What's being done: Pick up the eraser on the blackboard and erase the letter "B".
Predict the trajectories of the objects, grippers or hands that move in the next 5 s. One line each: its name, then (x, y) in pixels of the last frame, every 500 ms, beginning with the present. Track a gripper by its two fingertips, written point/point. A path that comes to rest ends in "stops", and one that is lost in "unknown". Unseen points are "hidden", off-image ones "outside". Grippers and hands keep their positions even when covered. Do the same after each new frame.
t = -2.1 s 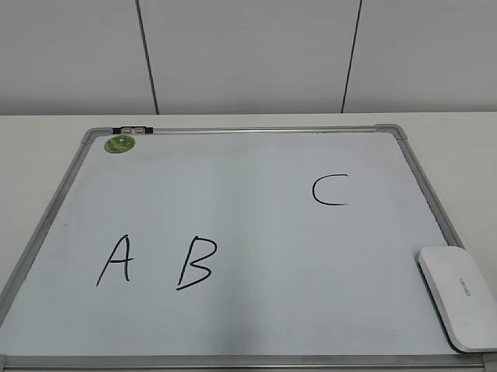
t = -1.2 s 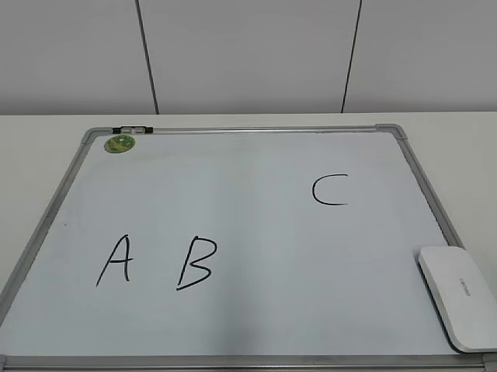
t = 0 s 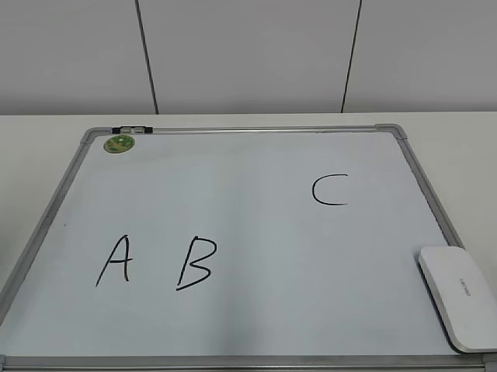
left gripper: outside outside outside outside (42, 193)/(19, 193) (46, 206)/(23, 206) (50, 212)/(29, 213) (53, 218)/(35, 219) (52, 218)/(43, 219) stops

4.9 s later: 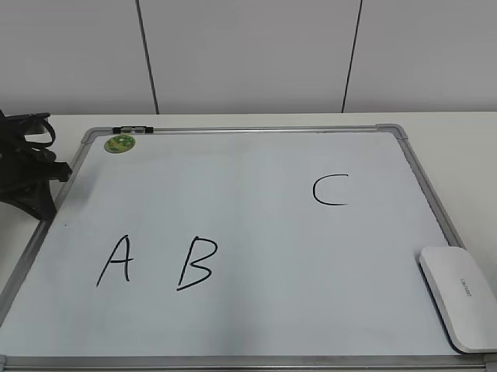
white board eraser: (461, 298) (461, 298) (461, 298) (461, 298) (461, 298) (461, 298) (461, 298) (461, 298) (463, 287) (452, 243) (365, 221)
right gripper: outside outside (495, 291)/(495, 287) (473, 293)/(495, 289) (450, 296)/(495, 291) (443, 299)/(495, 294) (436, 302)/(495, 297) (433, 307)/(495, 299) (434, 296)/(495, 287) (420, 254)/(481, 241) (334, 237)/(395, 214)

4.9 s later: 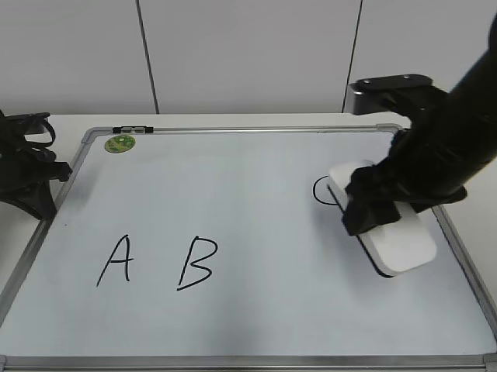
white board eraser: (381, 218) (279, 237) (231, 244) (220, 249) (208, 255) (197, 263) (186, 275) (180, 281) (189, 271) (220, 243) (242, 228)
right gripper: (350, 233)/(412, 212) (254, 253)/(308, 225) (210, 262)/(257, 231) (199, 269)/(245, 236) (189, 276)/(234, 241) (177, 286)/(222, 250) (164, 300)/(210, 260) (158, 306)/(204, 265) (170, 295)/(215, 256) (203, 264)/(245, 230) (226, 248)/(266, 216)

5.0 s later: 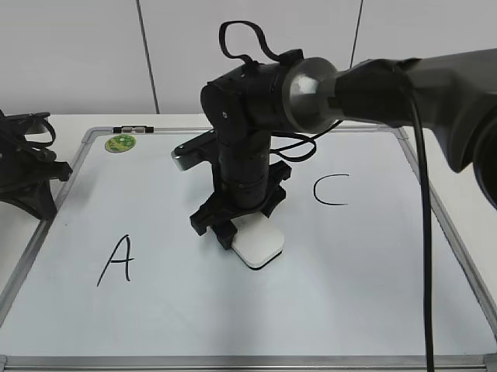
white board eraser: (242, 228) (230, 190) (261, 165) (296, 141) (415, 161) (477, 197) (466, 214) (442, 203) (429, 203) (426, 207) (424, 209)
right gripper: (226, 248)/(266, 216) (212, 213)/(256, 180) (241, 187)/(289, 152) (274, 163)/(326, 125) (387, 178)/(443, 150) (448, 207)/(488, 194) (436, 223)/(495, 214) (415, 210)/(473, 203) (404, 209)/(458, 203) (400, 213)/(455, 207) (398, 210)/(452, 206)

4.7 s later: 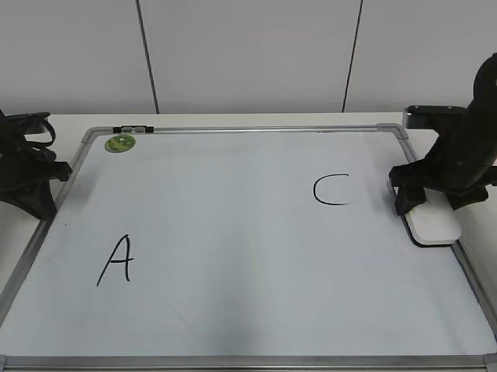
left gripper: (52, 218)/(43, 219) (52, 218)/(43, 219) (54, 216)/(42, 217) (57, 208)/(39, 210) (52, 169)/(15, 169) (36, 107)/(0, 109) (25, 50)/(0, 54) outside outside outside outside
right gripper: (399, 214)/(454, 208) (398, 209)/(451, 205) (399, 195)/(448, 193) (401, 176)/(447, 174) (424, 144)/(475, 142) outside outside outside outside outside outside

